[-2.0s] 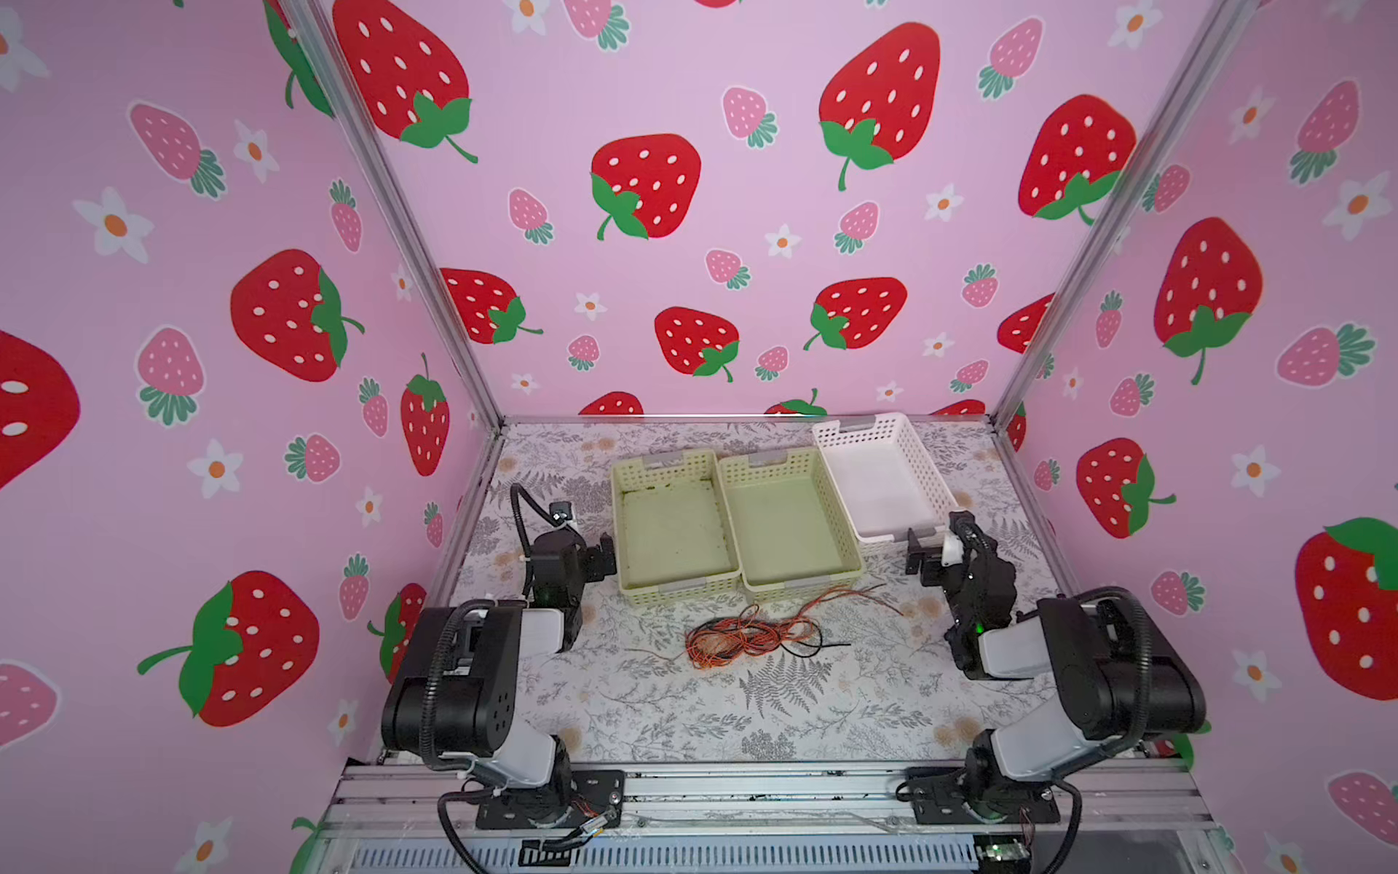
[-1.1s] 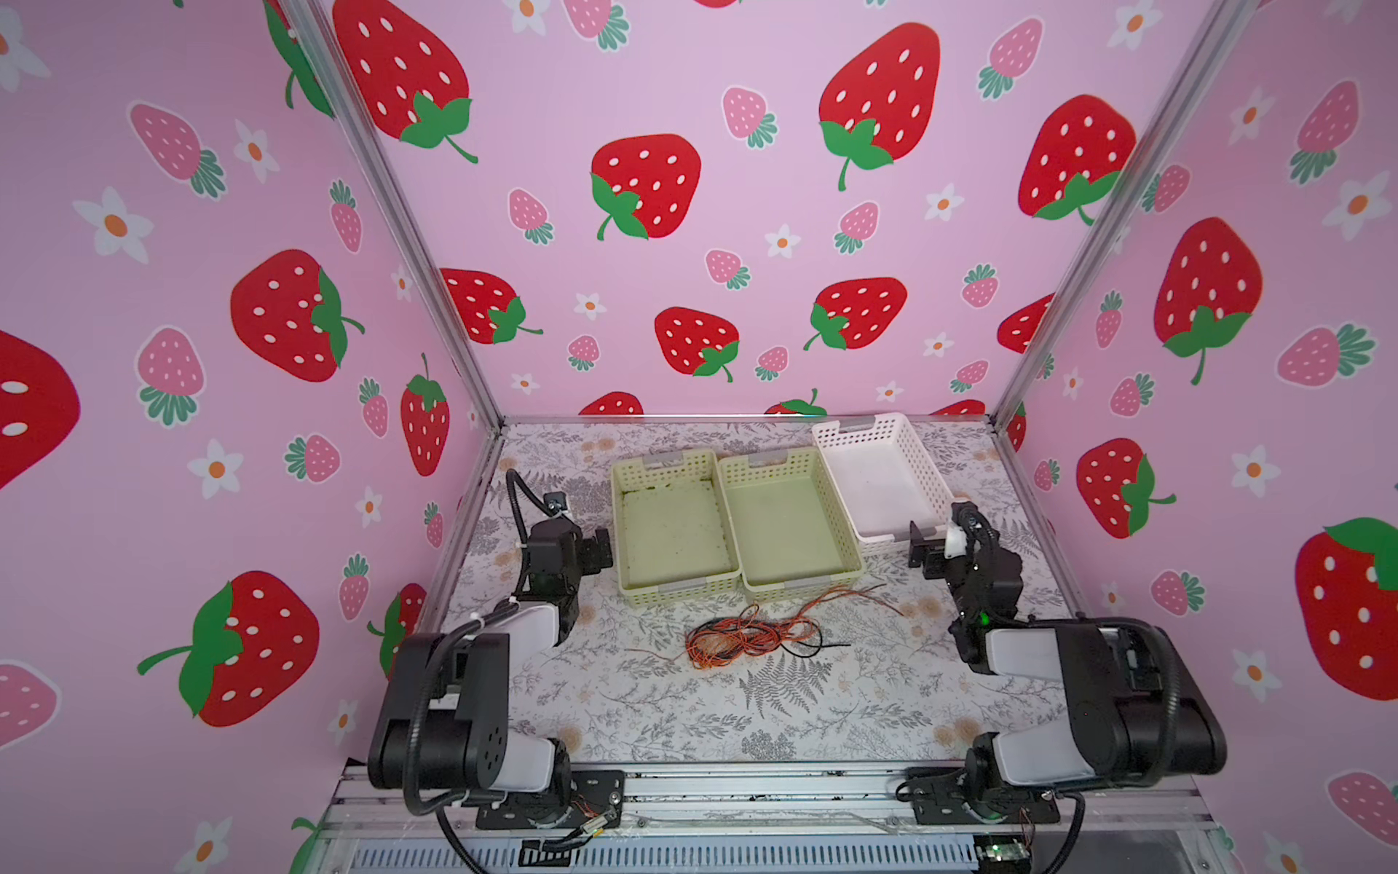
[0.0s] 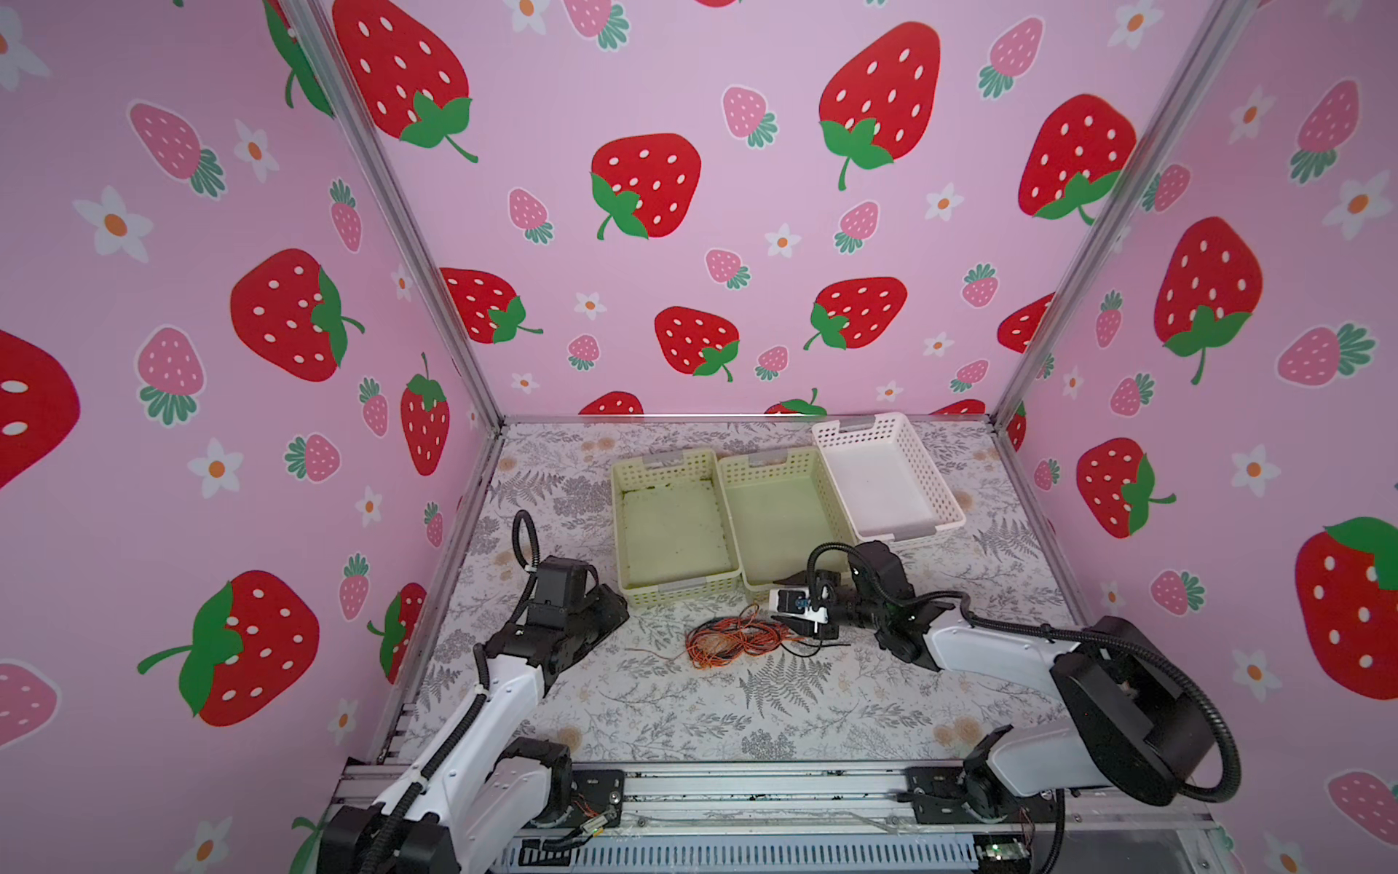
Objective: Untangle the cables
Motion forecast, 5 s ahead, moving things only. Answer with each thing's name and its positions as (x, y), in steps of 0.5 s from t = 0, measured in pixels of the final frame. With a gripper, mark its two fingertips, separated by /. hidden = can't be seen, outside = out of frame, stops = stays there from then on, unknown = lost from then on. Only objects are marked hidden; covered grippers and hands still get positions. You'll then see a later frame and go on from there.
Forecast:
orange cable: (756, 629) (756, 629) (752, 631) (749, 631) (747, 631) (751, 631) (767, 630) (779, 631) (787, 630) (793, 628) (813, 618)
red cable: (747, 634) (747, 634) (747, 634) (744, 635) (743, 636) (747, 635) (764, 633) (779, 633) (787, 633) (793, 630) (815, 620)
black cable: (775, 638) (775, 638) (775, 638) (774, 638) (773, 638) (777, 638) (793, 638) (804, 638) (810, 638) (815, 636) (836, 632)
left gripper: (625, 605)/(627, 616) (682, 621)/(684, 636) (692, 608)/(691, 627) (693, 604)/(691, 625) (694, 604)/(690, 625) (697, 605)/(693, 625) (708, 602)/(704, 625) (729, 604)/(723, 628) (745, 609)/(735, 630) stops
right gripper: (775, 603)/(778, 581) (778, 605)/(780, 581) (765, 627)/(763, 599) (752, 631)/(753, 602) (744, 631)/(748, 602) (741, 625)/(746, 602) (750, 608)/(752, 581) (760, 604)/(757, 579) (770, 603)/(765, 581) (783, 598)/(779, 575) (797, 575)/(795, 550)

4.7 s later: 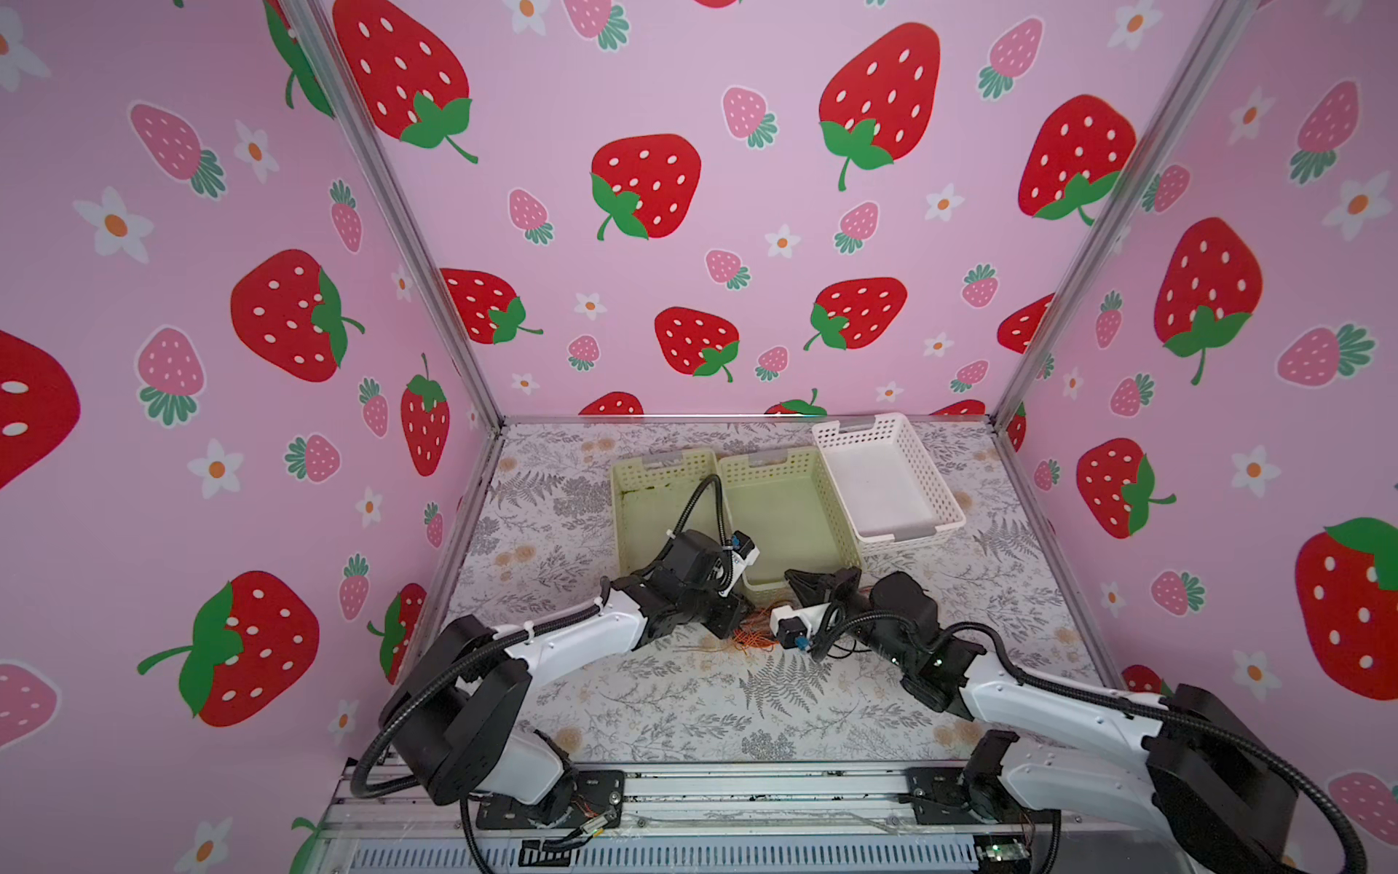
orange cable: (795, 627) (825, 611) (832, 603) (819, 603) (809, 602) (810, 604) (817, 611) (830, 614) (836, 603) (816, 594) (797, 600)
red cable: (795, 629) (828, 614) (839, 605) (826, 607) (818, 606) (819, 609) (825, 614) (836, 616) (842, 606) (821, 597) (803, 603)
black cable: (817, 636) (848, 629) (852, 627) (827, 630) (811, 631) (810, 633) (816, 638) (830, 641) (846, 629) (829, 614) (807, 621)
left gripper: (751, 605)/(738, 627) (740, 600)/(747, 621) (747, 597)/(769, 618) (755, 583)/(773, 605) (753, 569)/(770, 599) (753, 554)/(763, 597) (768, 564)/(773, 607) (787, 580)/(787, 611) (794, 585)/(794, 596) (782, 583)/(782, 591) (774, 587)/(774, 593)
right gripper: (789, 597)/(784, 572) (803, 561)/(803, 535) (802, 542)/(800, 516) (802, 536)/(795, 516) (806, 532)/(797, 516) (807, 540)/(798, 526) (806, 537)/(797, 524) (813, 522)/(805, 510) (843, 502)/(841, 492) (873, 519)/(876, 510) (873, 545)/(874, 530)

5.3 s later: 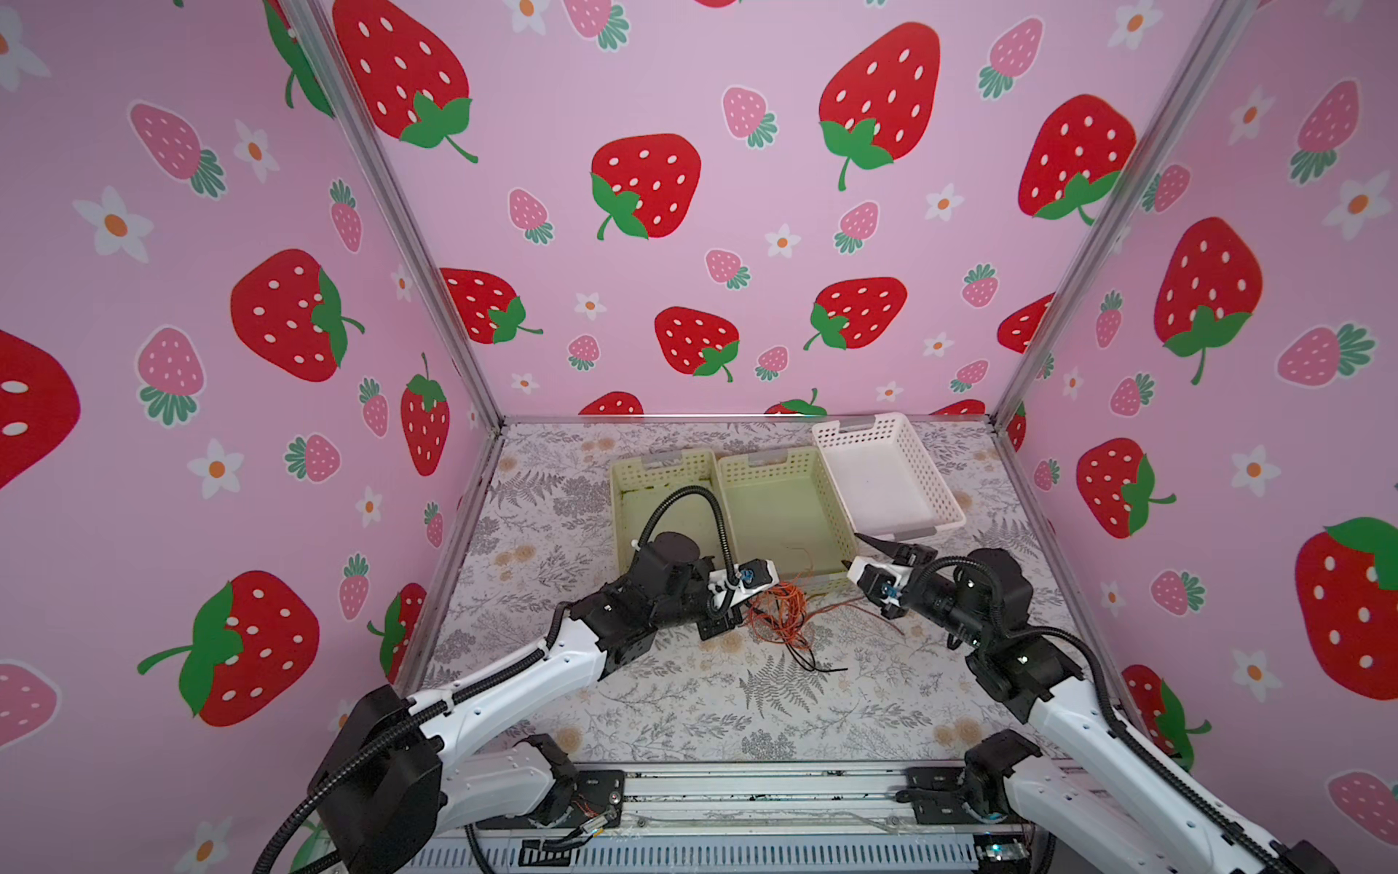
orange cable: (791, 610) (783, 610) (786, 598) (797, 580) (798, 579) (791, 590) (784, 601) (771, 594) (748, 570) (761, 578) (766, 573)
red cable: (795, 614) (786, 614) (787, 604) (794, 588) (794, 587) (789, 597) (784, 607) (771, 599) (748, 575) (763, 582) (768, 578)
black cable: (802, 634) (797, 635) (803, 623) (816, 601) (816, 600) (808, 612) (800, 625) (786, 616) (762, 590) (773, 598) (781, 594)
left gripper: (771, 592)/(771, 599) (768, 591)/(768, 597) (761, 583)/(761, 590) (753, 572)/(753, 579) (747, 572)/(747, 578) (742, 578)/(742, 584) (738, 583)/(738, 590) (730, 569)/(730, 576) (707, 541)/(707, 548) (724, 548)/(724, 555) (727, 547)/(727, 554)
right gripper: (856, 555)/(854, 535) (805, 591)/(803, 577) (809, 584)/(808, 574) (851, 549)/(850, 540) (867, 541)/(870, 527) (866, 550)/(875, 528) (865, 559)/(880, 529) (846, 583)/(858, 546) (846, 583)/(860, 549) (829, 564)/(837, 535) (810, 564)/(818, 543)

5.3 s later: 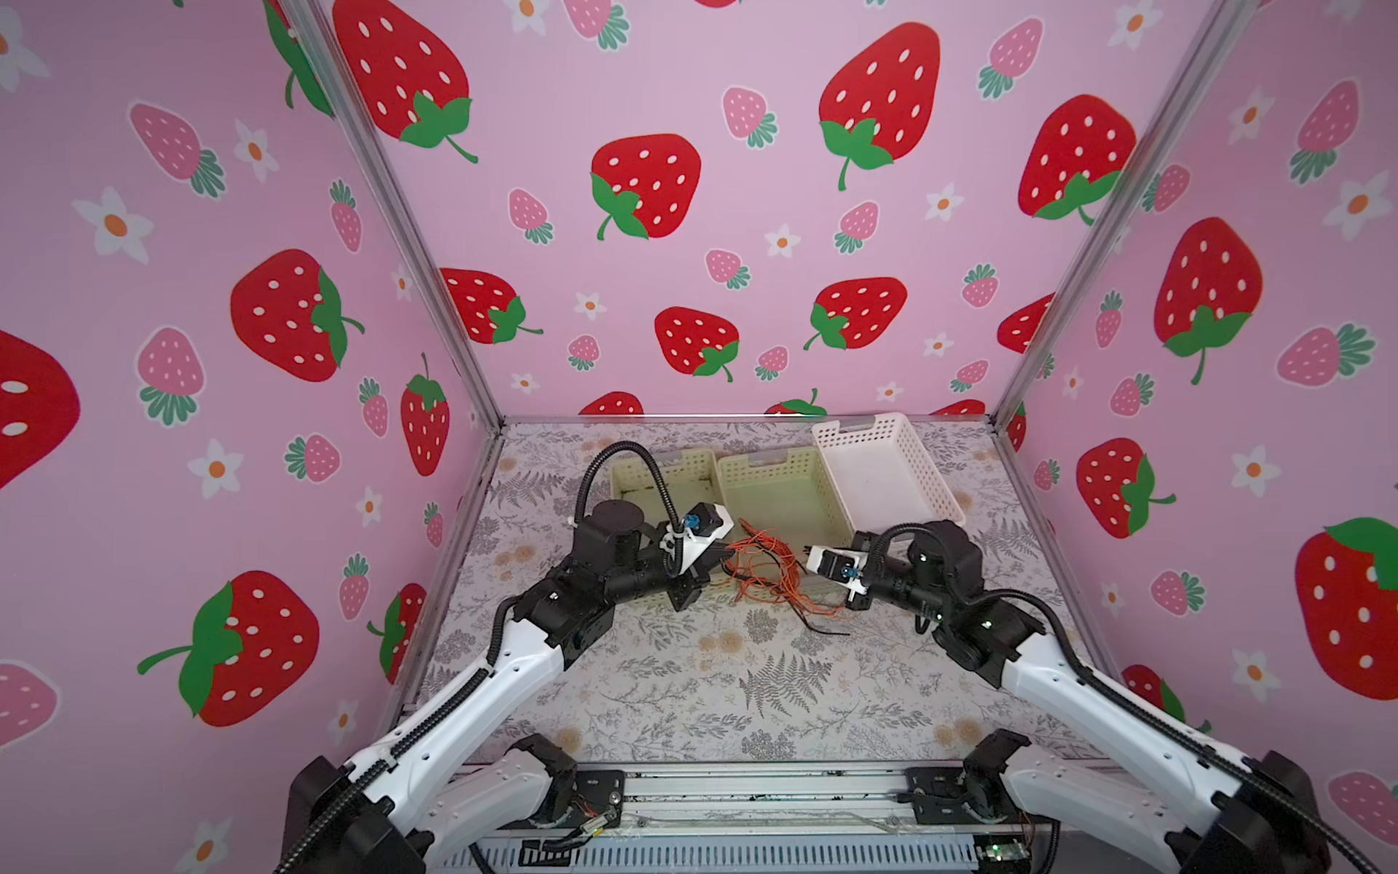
orange cable: (769, 570) (786, 531) (829, 584) (844, 631) (831, 643) (827, 646) (830, 645) (828, 644) (818, 632) (808, 619) (799, 608)
red cable: (771, 575) (800, 527) (839, 574) (851, 616) (837, 630) (832, 635) (834, 634) (833, 633) (824, 621) (816, 608) (808, 597)
black cable: (786, 592) (806, 546) (843, 586) (852, 623) (838, 637) (832, 642) (831, 643) (830, 644) (820, 629) (810, 614) (804, 599)
green plastic basket: (673, 524) (673, 524) (673, 524) (673, 524) (660, 507) (649, 494) stops
green plastic basket: (786, 520) (786, 520) (786, 520) (786, 520) (778, 494) (770, 473) stops
left gripper: (730, 546)/(730, 553) (712, 542)/(712, 548) (727, 572)/(738, 599) (764, 600)/(777, 638) (763, 577)/(775, 597) (769, 578)/(781, 588) (806, 625)/(814, 637) (813, 630)/(817, 639) (804, 613)/(808, 621) (796, 596)/(799, 603) (790, 582)/(792, 589)
right gripper: (800, 564)/(806, 548) (917, 498)/(922, 492) (878, 528)/(881, 523) (845, 561)/(848, 556) (831, 563)/(836, 555) (831, 558)/(837, 549) (848, 558)/(852, 553) (854, 567)/(860, 562) (845, 563)/(857, 552) (836, 560)/(854, 543) (830, 561)/(851, 542)

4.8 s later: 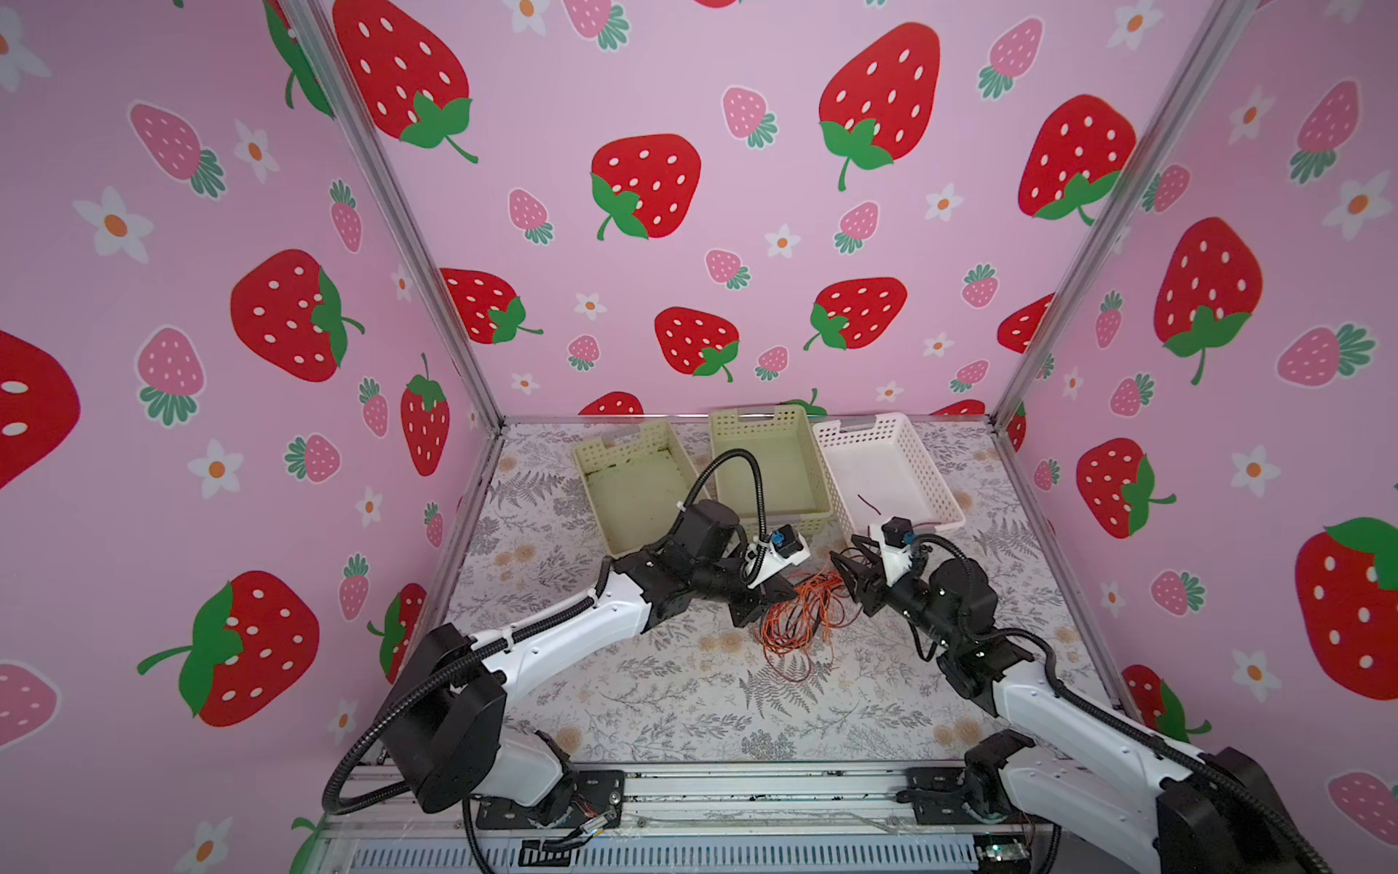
orange cable: (802, 612) (796, 602) (796, 593) (794, 578) (781, 564) (778, 569) (772, 583) (762, 614) (721, 644) stops
red cable: (810, 601) (805, 591) (807, 579) (812, 563) (806, 555) (802, 563) (798, 576) (778, 605) (741, 631) stops
black cable: (804, 605) (804, 590) (806, 578) (799, 571) (785, 565) (785, 565) (783, 578) (767, 601) (738, 625) stops
left gripper: (791, 586)/(793, 592) (788, 577)/(790, 584) (786, 573)/(789, 580) (765, 569)/(767, 576) (721, 558)/(723, 565) (705, 558)/(707, 565) (704, 572)/(706, 578) (723, 601)/(727, 610) (765, 604)/(781, 626) stops
right gripper: (830, 557)/(852, 538) (830, 567)/(849, 550) (837, 565)/(850, 553) (859, 548)/(865, 542) (887, 544)/(893, 537) (911, 548)/(915, 542) (927, 554)/(932, 547) (865, 568)/(872, 564) (847, 578)/(853, 572) stops

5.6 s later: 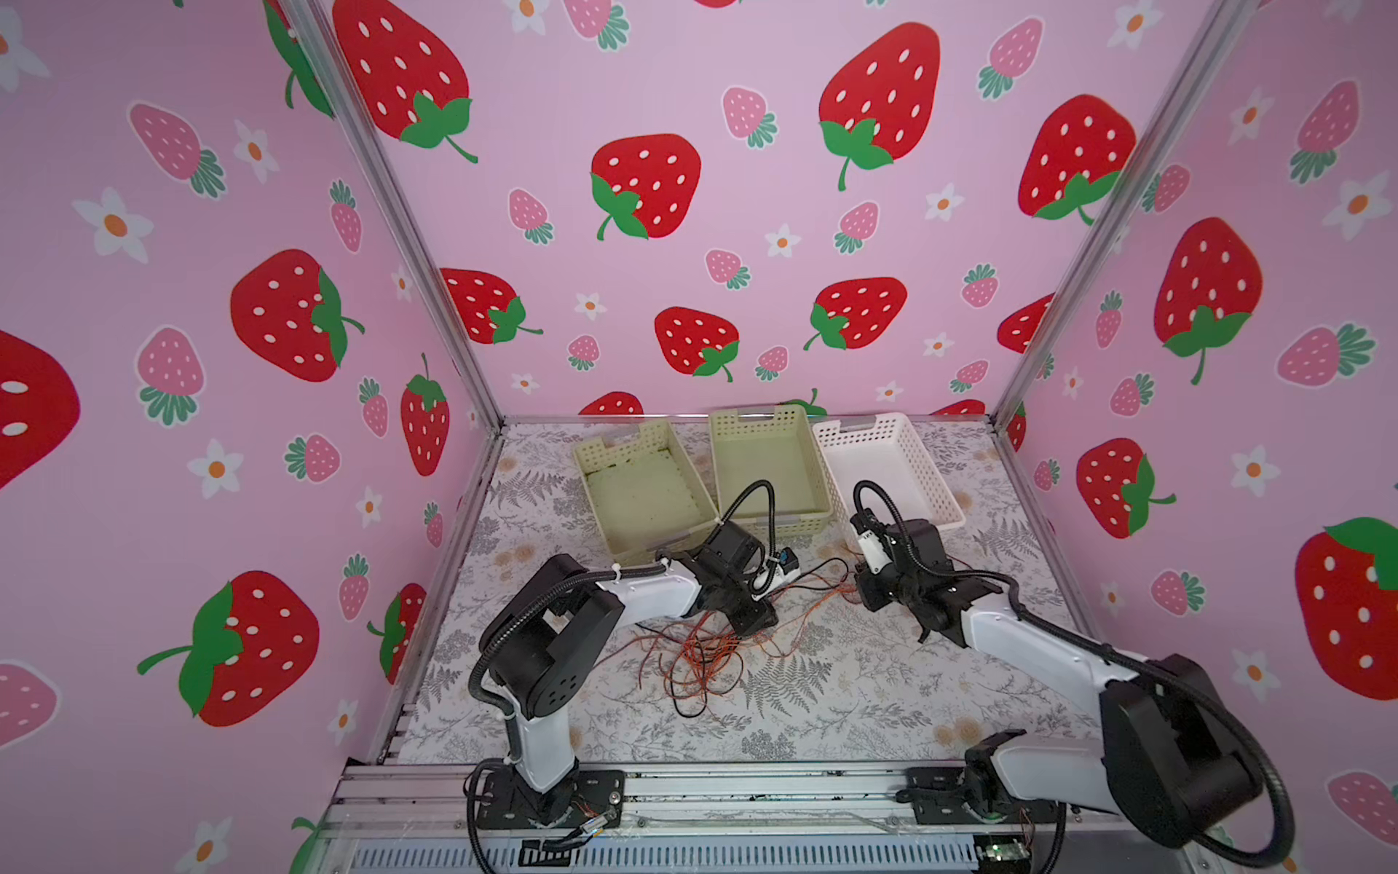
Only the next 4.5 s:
orange cable: (714, 645) (709, 642) (703, 640) (717, 636) (730, 626) (730, 620) (754, 609) (777, 596) (775, 590) (773, 583)
red cable: (738, 631) (768, 597) (797, 562) (820, 535) (808, 526) (800, 522) (801, 531) (800, 539) (795, 532) (791, 524)
black cable: (741, 631) (743, 626) (745, 621) (770, 617) (773, 614) (771, 609) (797, 579) (825, 547) (829, 537) (832, 527)
left gripper: (769, 610)/(775, 621) (768, 606)/(773, 615) (767, 603)/(771, 610) (751, 611)/(756, 617) (782, 565)/(797, 586) (826, 535)/(840, 554) (840, 510)/(845, 520) (840, 483)/(842, 490) (837, 468)/(841, 474) (834, 452)/(839, 459)
right gripper: (854, 581)/(859, 575) (899, 527)/(903, 519) (944, 472)/(948, 463) (928, 397)/(935, 390) (892, 390)/(898, 384) (875, 391)/(889, 377) (874, 445)/(903, 414) (863, 516)/(899, 474) (830, 559)/(857, 518) (797, 603)/(815, 562)

